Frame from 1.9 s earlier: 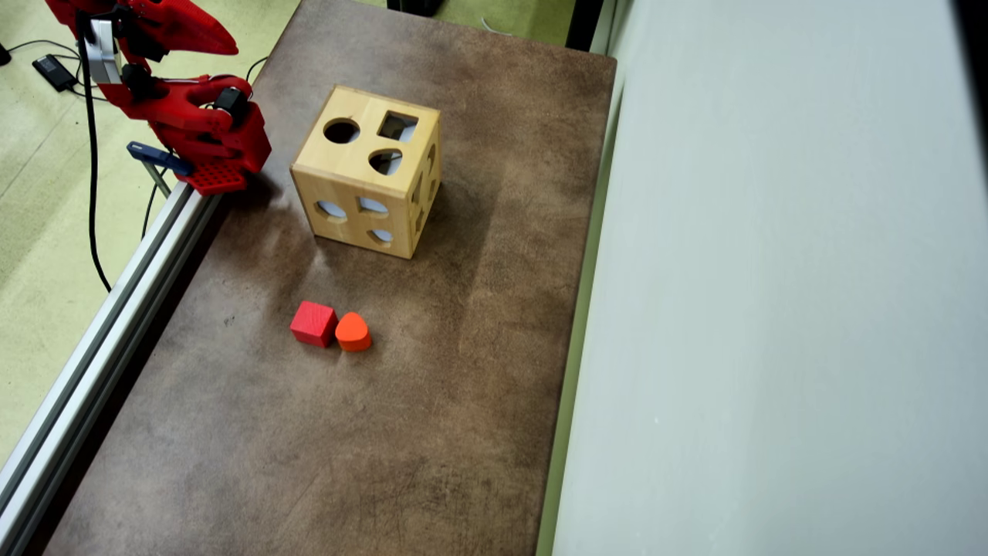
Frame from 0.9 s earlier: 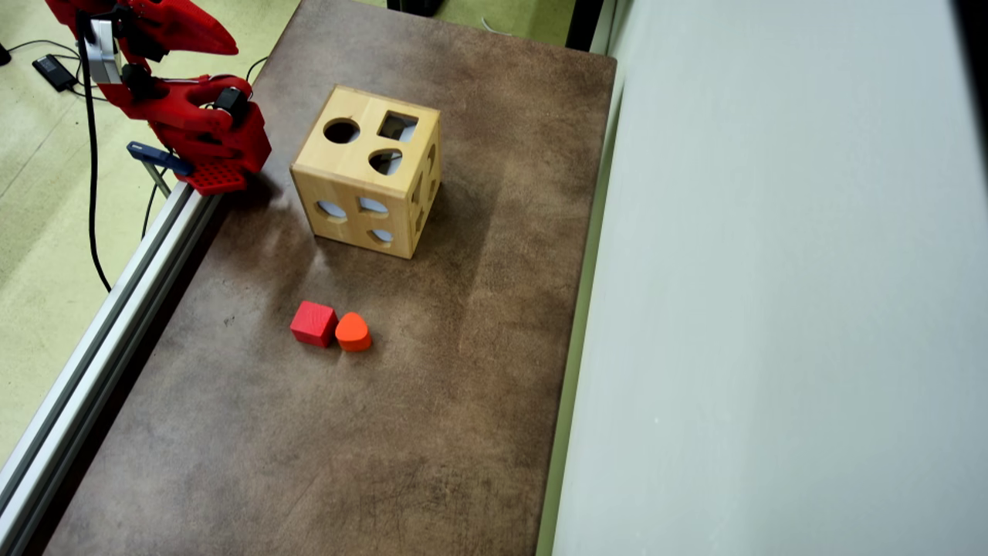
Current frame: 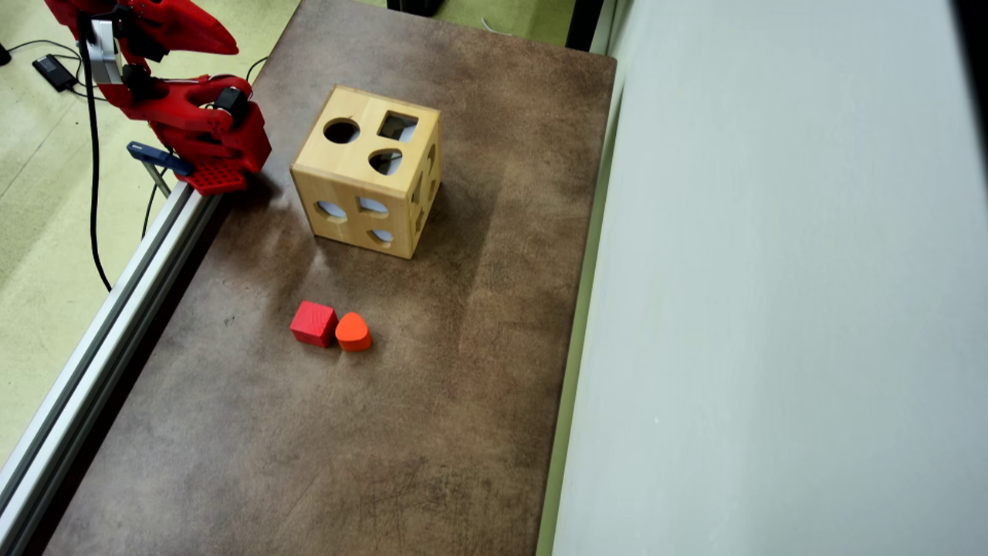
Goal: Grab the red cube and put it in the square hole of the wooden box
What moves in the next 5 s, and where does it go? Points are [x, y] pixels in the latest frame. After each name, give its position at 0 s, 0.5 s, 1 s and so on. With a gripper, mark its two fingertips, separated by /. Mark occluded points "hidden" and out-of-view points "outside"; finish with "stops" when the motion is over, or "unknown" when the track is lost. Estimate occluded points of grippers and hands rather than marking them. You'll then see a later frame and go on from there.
gripper: [249, 47]/[249, 48] [270, 31]/[269, 32] [265, 8]/[265, 9] [224, 77]/[223, 77] [228, 170]/[227, 170] [247, 212]/[246, 212] [269, 260]/[268, 260] [283, 295]/[282, 295] [286, 302]/[267, 294] [306, 294]/[277, 283] [309, 286]/[272, 271]

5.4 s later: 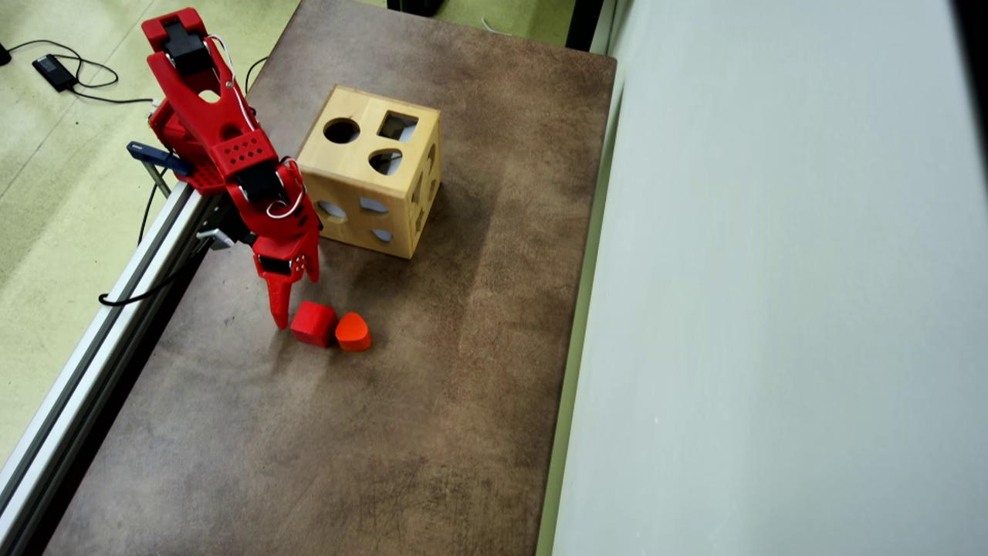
red cube: [315, 324] [315, 324] [315, 324] [315, 324] [315, 324] [315, 324] [315, 324] [316, 320] [318, 315] [319, 309] [318, 301]
gripper: [309, 286]/[272, 271] [317, 302]/[281, 288] [320, 298]/[270, 279] [319, 296]/[269, 276] [323, 305]/[274, 285] [321, 304]/[272, 284] [324, 307]/[275, 287] [329, 307]/[298, 295] [329, 307]/[301, 296] [329, 306]/[309, 298] [328, 298]/[308, 291]

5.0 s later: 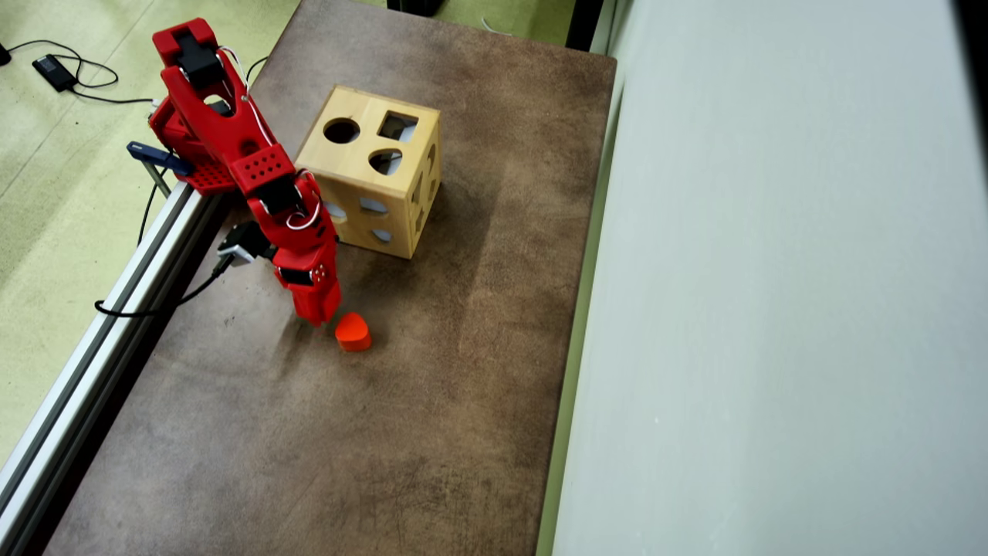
red cube: [318, 301] [303, 262] [289, 223] [322, 176] [367, 127] [380, 99] [386, 91] [391, 107] [398, 112] stops
gripper: [328, 298]/[308, 291] [309, 258]/[286, 254] [300, 230]/[278, 231] [354, 172]/[331, 186] [385, 135]/[365, 153] [400, 103]/[386, 124] [380, 93]/[370, 113] [395, 104]/[384, 123] [393, 108]/[383, 126] stops

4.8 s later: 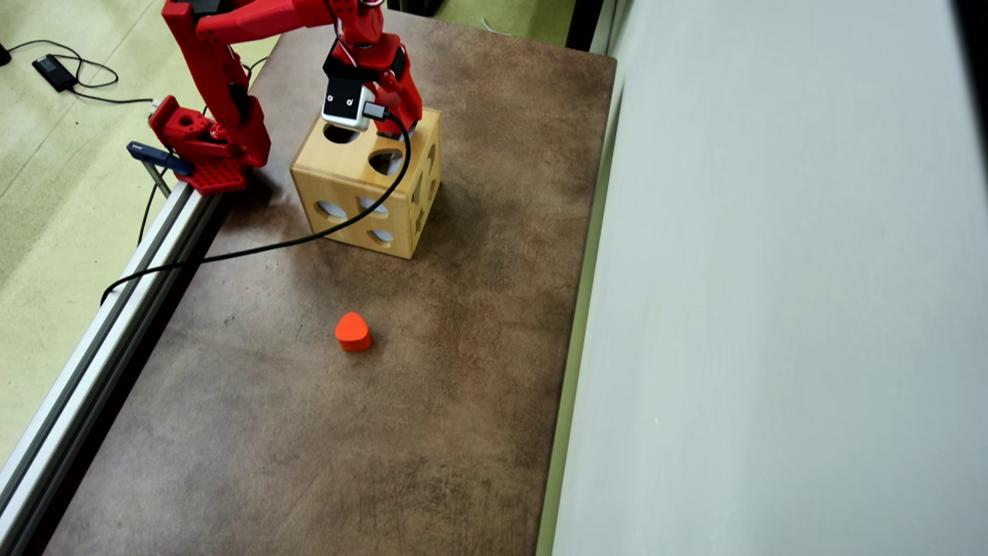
gripper: [392, 114]/[382, 131] [387, 110]/[378, 127] [387, 113]/[377, 129] [387, 120]/[376, 136] [387, 115]/[377, 132] [387, 115]/[377, 132] [387, 115]/[377, 133] [386, 129]/[372, 147] [386, 126]/[366, 154] [376, 102]/[358, 132] [359, 90]/[342, 114]

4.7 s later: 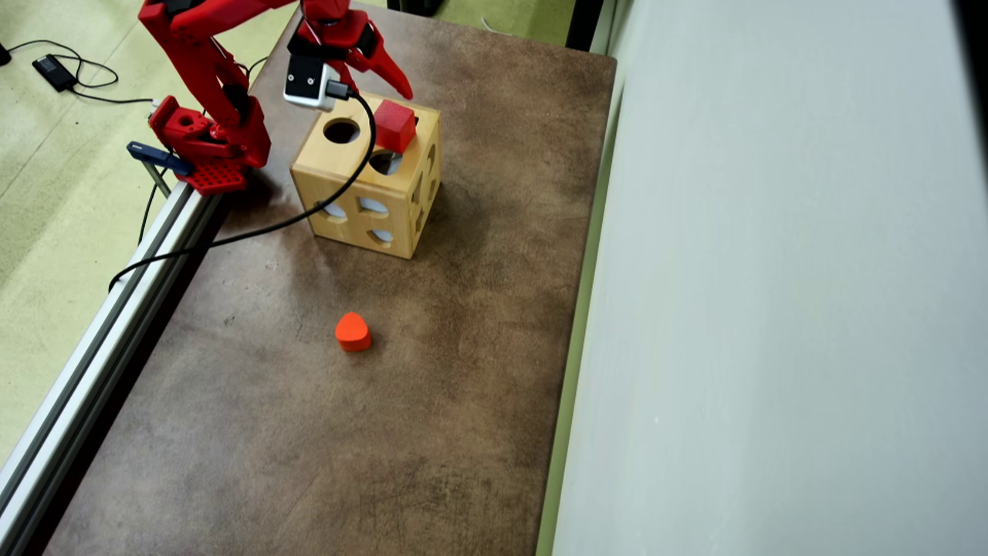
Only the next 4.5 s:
gripper: [365, 96]/[346, 126] [354, 103]/[344, 115] [359, 148]/[349, 156] [382, 155]/[374, 164] [382, 154]/[375, 164] [375, 156]/[369, 165] [382, 141]/[377, 151] [383, 138]/[378, 147] [386, 138]/[383, 146] [387, 128]/[387, 130]

